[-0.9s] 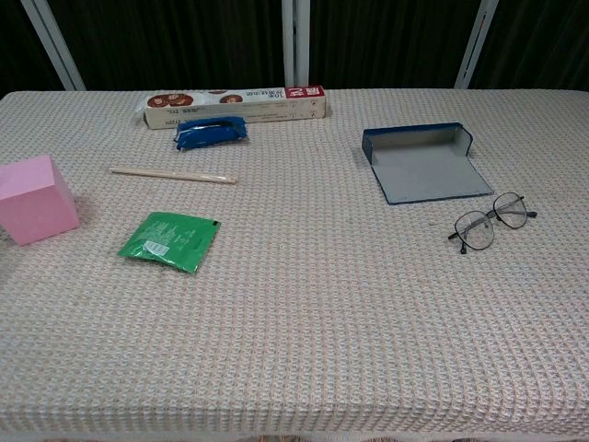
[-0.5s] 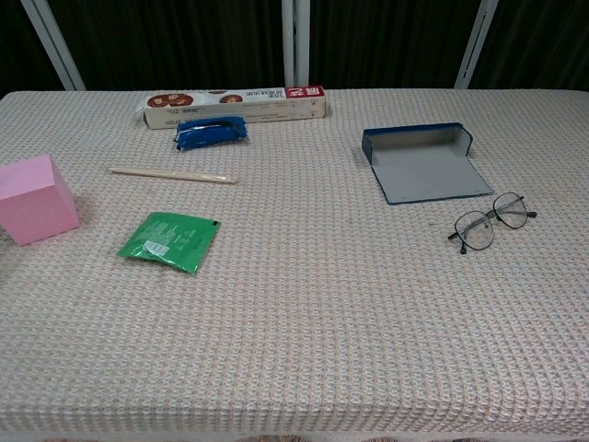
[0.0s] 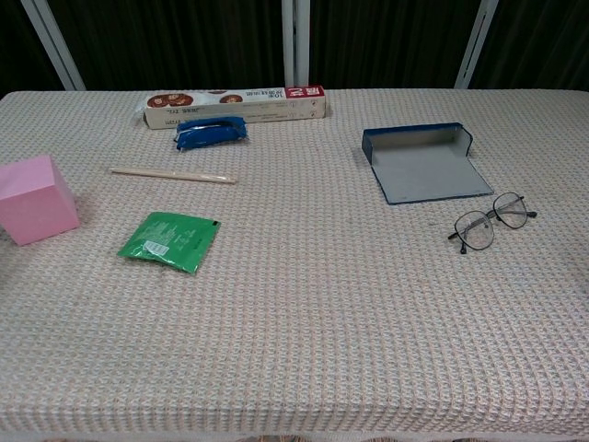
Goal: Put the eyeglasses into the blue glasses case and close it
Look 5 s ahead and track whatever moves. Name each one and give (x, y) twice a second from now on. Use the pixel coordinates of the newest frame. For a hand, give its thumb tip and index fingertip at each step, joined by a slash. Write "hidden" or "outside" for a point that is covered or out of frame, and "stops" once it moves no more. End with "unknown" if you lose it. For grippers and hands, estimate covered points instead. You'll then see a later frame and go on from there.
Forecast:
black wire-frame eyeglasses: (491, 222) (491, 222) (491, 222) (491, 222) (491, 218) (486, 197) (453, 166) (429, 149) (424, 144) (425, 144) (432, 148)
five-fingered robot hand: outside (586, 206)/(518, 143) (523, 217)/(472, 176) (497, 218)/(474, 201) (492, 209)/(486, 207) (490, 189)/(485, 187) (459, 160)/(454, 158) (433, 143)/(429, 141) (428, 138)/(424, 137) (430, 138)/(426, 137) (437, 142)/(434, 141)

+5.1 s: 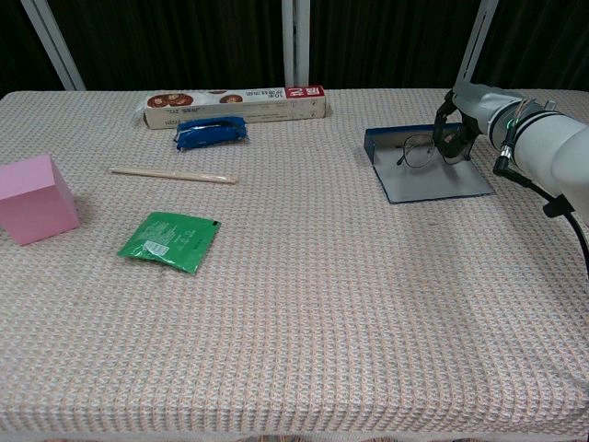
black wire-frame eyeglasses: (434, 149) (426, 148) (422, 151) (421, 152) (421, 152) (421, 152) (410, 144) (402, 138) (420, 149) (468, 180) (516, 210)
blue glasses case: (427, 163) (428, 162) (428, 162) (428, 162) (428, 162) (428, 162) (414, 150) (405, 137) (423, 148) (471, 179) (519, 209)
five-fingered robot hand: (439, 144)/(436, 143) (431, 143)/(428, 141) (412, 137)/(403, 87) (476, 187)/(445, 110) (482, 205)/(449, 131) (466, 199)/(434, 136) (448, 184)/(420, 130) (431, 164)/(412, 138) (450, 165)/(435, 150) (510, 180)/(494, 159) (561, 200)/(546, 177)

